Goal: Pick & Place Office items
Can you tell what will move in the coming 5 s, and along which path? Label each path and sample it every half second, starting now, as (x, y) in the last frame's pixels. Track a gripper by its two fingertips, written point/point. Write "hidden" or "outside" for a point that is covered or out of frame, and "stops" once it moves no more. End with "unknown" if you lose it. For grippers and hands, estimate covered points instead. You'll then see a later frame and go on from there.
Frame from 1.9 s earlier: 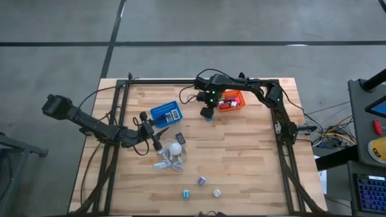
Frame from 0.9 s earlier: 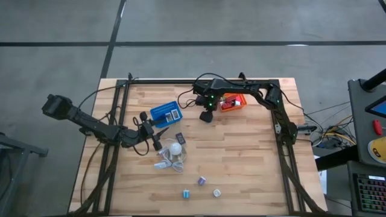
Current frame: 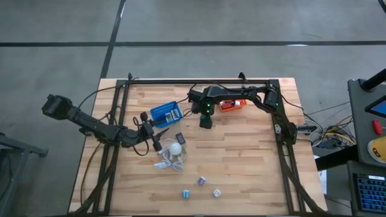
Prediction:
small teal box: (205, 115) hidden hidden hidden hidden hidden (173, 110) (173, 110) (170, 110) (163, 109) hidden
robot's left gripper: (166, 122)/(169, 128) (166, 122)/(169, 128) (165, 119)/(168, 125) (164, 119)/(167, 125) (163, 118)/(166, 124) (160, 116)/(164, 122) (156, 114)/(159, 120) (157, 116)/(160, 121) (157, 116)/(160, 120) (155, 112)/(157, 115) (154, 109)/(159, 115)
robot's right gripper: (205, 123)/(207, 113) (206, 121)/(206, 117) (203, 118)/(203, 114) (195, 111)/(194, 107) (182, 113)/(181, 109) (175, 114)/(174, 110) (175, 113)/(174, 109) (174, 116)/(173, 112) (171, 114)/(170, 110) (165, 111)/(164, 107) (164, 104)/(163, 100)

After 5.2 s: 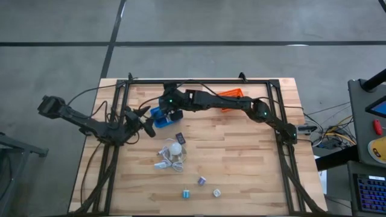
small teal box: hidden hidden (161, 103) (167, 106) (167, 107) (167, 107) (167, 107) (167, 107) (167, 107) (166, 108) (164, 110)
robot's left gripper: (151, 106)/(157, 112) (149, 105)/(154, 109) (149, 105)/(154, 110) (153, 108)/(157, 114) (159, 109)/(164, 115) (162, 107)/(166, 112) (164, 108)/(165, 109) stops
robot's right gripper: (165, 100)/(164, 96) (161, 98)/(160, 93) (164, 102)/(164, 98) (167, 109)/(166, 105) (166, 110)/(165, 106) (166, 109)/(166, 105) (167, 107)/(167, 104) (167, 107)/(166, 104) (167, 108)/(167, 101) (176, 105)/(176, 95) (187, 113)/(187, 102)

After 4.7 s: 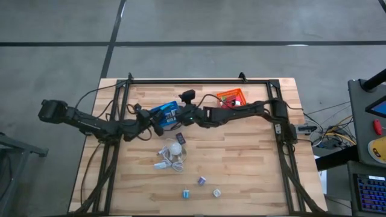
small teal box: (165, 108) (163, 112) (162, 115) (161, 117) (160, 118) (160, 118) (160, 118) (160, 118) (160, 118) hidden hidden
small dark purple box: (180, 139) (180, 139) (180, 139) (180, 139) (180, 139) (180, 139) (180, 139) (182, 137) hidden hidden (198, 122)
robot's left gripper: (162, 109)/(163, 110) (164, 112)/(165, 113) (163, 114)/(163, 115) (162, 117)/(163, 118) (160, 114)/(164, 119) (161, 108)/(165, 113) (161, 106)/(165, 111) (162, 105)/(166, 110) (163, 106)/(167, 111) (170, 107)/(173, 113) (188, 119)/(187, 125)
robot's right gripper: (180, 105)/(180, 95) (197, 120)/(196, 108) (212, 128)/(210, 116) (207, 136)/(204, 125) (195, 143)/(192, 135) (184, 142)/(184, 142) (181, 142)/(181, 142) (184, 139)/(184, 139) (194, 130)/(194, 130) (204, 115)/(204, 114) (217, 121)/(217, 121)

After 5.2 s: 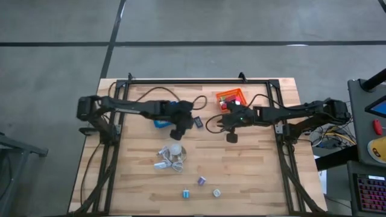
small dark purple box: (198, 122) (198, 122) (198, 122) hidden hidden hidden hidden hidden (201, 112) (191, 107) (177, 107)
robot's left gripper: (192, 120)/(190, 126) (198, 118)/(192, 123) (196, 117)/(189, 121) (200, 118)/(194, 122) (200, 119)/(194, 123) (201, 120)/(195, 124) (198, 121)/(195, 124) (199, 120)/(196, 122) (204, 112)/(202, 116) (192, 103)/(191, 107) (177, 106)/(177, 110)
robot's right gripper: (217, 125)/(217, 123) (220, 130)/(220, 122) (227, 126)/(228, 114) (232, 126)/(234, 114) (232, 126)/(234, 115) (232, 127)/(234, 115) (232, 129)/(233, 118) (232, 128)/(233, 118) stops

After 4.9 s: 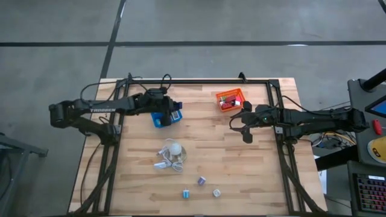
small dark purple box: (177, 106) (174, 109) (171, 111) (169, 113) stops
robot's left gripper: (178, 104)/(178, 108) (174, 108)/(175, 112) (170, 112)/(170, 116) (168, 114)/(169, 118) (170, 111)/(171, 118) (173, 103)/(174, 111) stops
robot's right gripper: (230, 128)/(230, 118) (230, 128)/(230, 119) (230, 129)/(230, 119) (230, 129)/(230, 120) (230, 129)/(231, 120) (229, 138)/(228, 128) (221, 166)/(216, 156) (212, 183)/(206, 174) (205, 186)/(199, 177) stops

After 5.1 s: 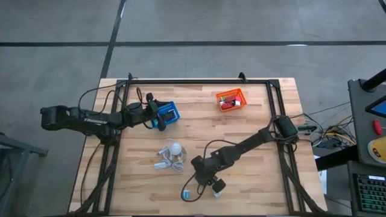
purple and white sharpener: hidden hidden (206, 152) (217, 112) (227, 92) (235, 91) hidden hidden hidden (235, 96) hidden
robot's right gripper: (202, 184)/(199, 180) (201, 179)/(198, 175) (204, 156)/(202, 152) (214, 115)/(215, 110) (224, 94)/(226, 90) (233, 91)/(235, 88) (236, 94)/(238, 91) (236, 100)/(238, 97) (235, 101)/(238, 98) (233, 100)/(238, 94) (225, 113)/(227, 105)

